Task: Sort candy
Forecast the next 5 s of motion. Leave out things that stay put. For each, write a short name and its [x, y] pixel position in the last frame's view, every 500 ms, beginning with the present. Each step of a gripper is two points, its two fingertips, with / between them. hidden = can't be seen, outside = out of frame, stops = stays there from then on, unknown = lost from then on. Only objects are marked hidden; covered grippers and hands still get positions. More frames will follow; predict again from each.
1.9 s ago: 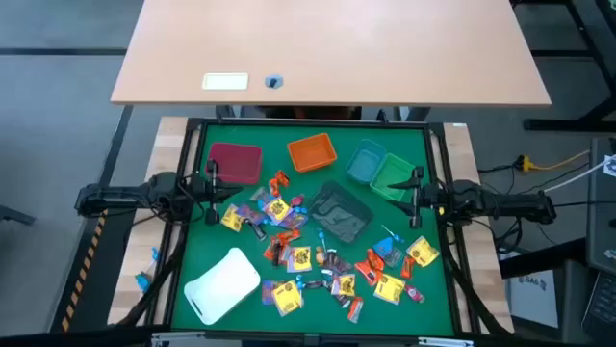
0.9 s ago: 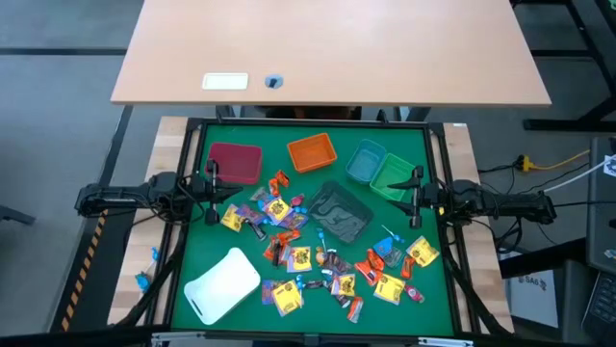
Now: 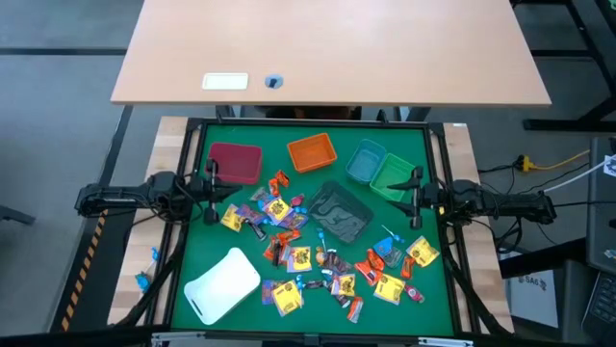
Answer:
blue ring pop packet: [263, 200] [263, 200] [263, 200] [263, 200] [263, 200] [263, 200] [263, 200] [265, 200] [267, 201] [276, 190] [251, 167]
robot's left gripper: [242, 188]/[242, 188] [242, 175]/[242, 182] [252, 177]/[253, 186] [258, 187]/[260, 195] [245, 194]/[250, 200] [247, 194]/[252, 200] [254, 196]/[259, 201] [257, 199]/[259, 200] [262, 200]/[262, 200] [269, 185]/[269, 185] [242, 159]/[242, 159]

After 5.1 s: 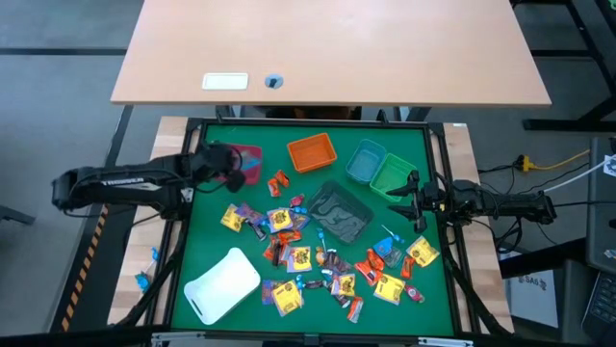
blue ring pop packet: [246, 162] [237, 162] hidden hidden [223, 164] stops
purple candy packet: [250, 214] [250, 214] [250, 214] [250, 214] [250, 214] [250, 214] [252, 210] [256, 204] [260, 198] [255, 187] [250, 176]
robot's left gripper: [237, 159]/[237, 159] [228, 159]/[228, 159] [231, 151]/[237, 156] [255, 196]/[254, 203] [253, 215]/[251, 223] [253, 218]/[251, 226] [255, 219]/[254, 224] [257, 220]/[257, 220] [265, 192]/[265, 192] [251, 159]/[251, 159] [243, 148]/[243, 148]

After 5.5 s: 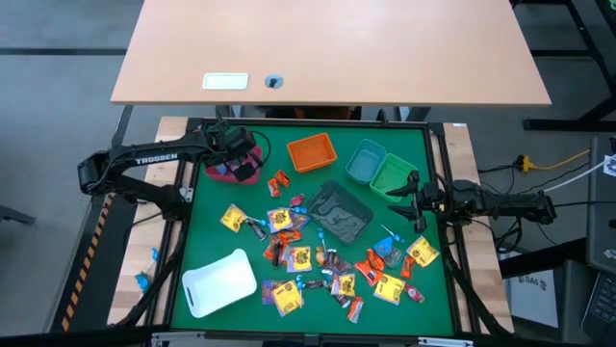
orange wrapped candy: [282, 178] [282, 178] [282, 178] hidden hidden hidden hidden hidden hidden hidden [314, 155]
robot's left gripper: [242, 146]/[245, 151] [268, 154]/[270, 160] [285, 166]/[287, 172] [288, 181]/[286, 187] [289, 183]/[287, 189] [287, 182]/[287, 185] [289, 183]/[289, 184] [306, 178]/[305, 179] [315, 156]/[315, 157] [315, 148]/[315, 151] [315, 144]/[316, 151]
robot's right gripper: [387, 207]/[386, 194] [387, 207]/[386, 194] [387, 207]/[386, 194] [387, 207]/[386, 194] [388, 207]/[386, 194] [388, 207]/[386, 194] [388, 207]/[386, 194] [388, 206]/[386, 194] [389, 205]/[387, 194] [391, 203]/[389, 191] [396, 193]/[395, 181]

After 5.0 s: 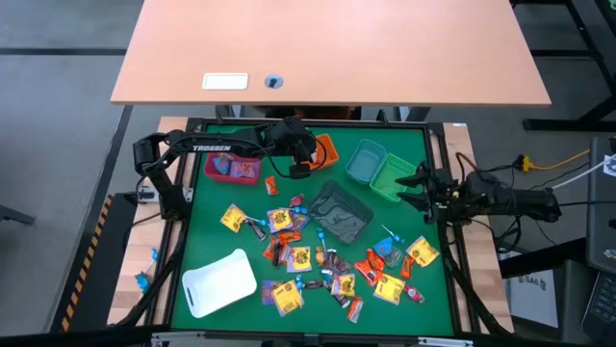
robot's left gripper: [315, 144]/[316, 151] [303, 150]/[303, 157] [287, 172]/[287, 178] [291, 178]/[291, 185] [292, 178]/[291, 185] [292, 178]/[291, 185] [292, 178]/[291, 185] [291, 174]/[291, 181] stops
robot's right gripper: [396, 193]/[395, 181] [381, 198]/[382, 187] [370, 217]/[372, 208] [368, 239]/[372, 229] [380, 238]/[387, 229] [384, 238]/[391, 229] [388, 236]/[389, 236] [391, 233]/[391, 232] [380, 198]/[380, 198] [366, 156]/[367, 155] [369, 148]/[369, 148]

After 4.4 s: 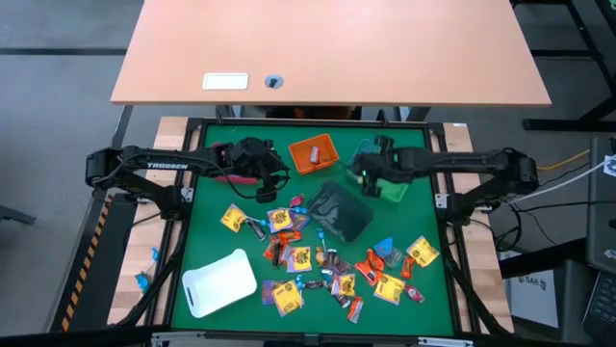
robot's left gripper: [290, 171]/[291, 178] [290, 171]/[291, 178] [289, 172]/[290, 179] [284, 174]/[284, 181] [281, 179]/[281, 186] [279, 187]/[276, 193] [277, 191]/[274, 197] [275, 190]/[273, 192] [275, 185]/[274, 193] [268, 184]/[269, 193] [267, 185]/[269, 192]
robot's right gripper: [366, 161]/[367, 161] [369, 148]/[370, 147] [368, 151]/[368, 150] [365, 155]/[369, 148] stops

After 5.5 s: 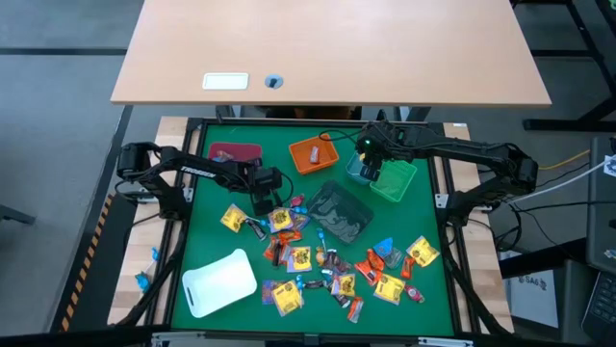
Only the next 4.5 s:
robot's left gripper: [268, 189]/[268, 190] [283, 187]/[283, 187] [304, 170]/[304, 170] [309, 155]/[310, 157] stops
robot's right gripper: [365, 157]/[370, 147] [372, 160]/[376, 150] [369, 177]/[372, 168] [368, 205]/[368, 196] [374, 225]/[375, 214] [377, 241]/[379, 229] [384, 251]/[388, 241] [388, 250]/[394, 242] [385, 249]/[391, 242] [387, 247]/[388, 246]

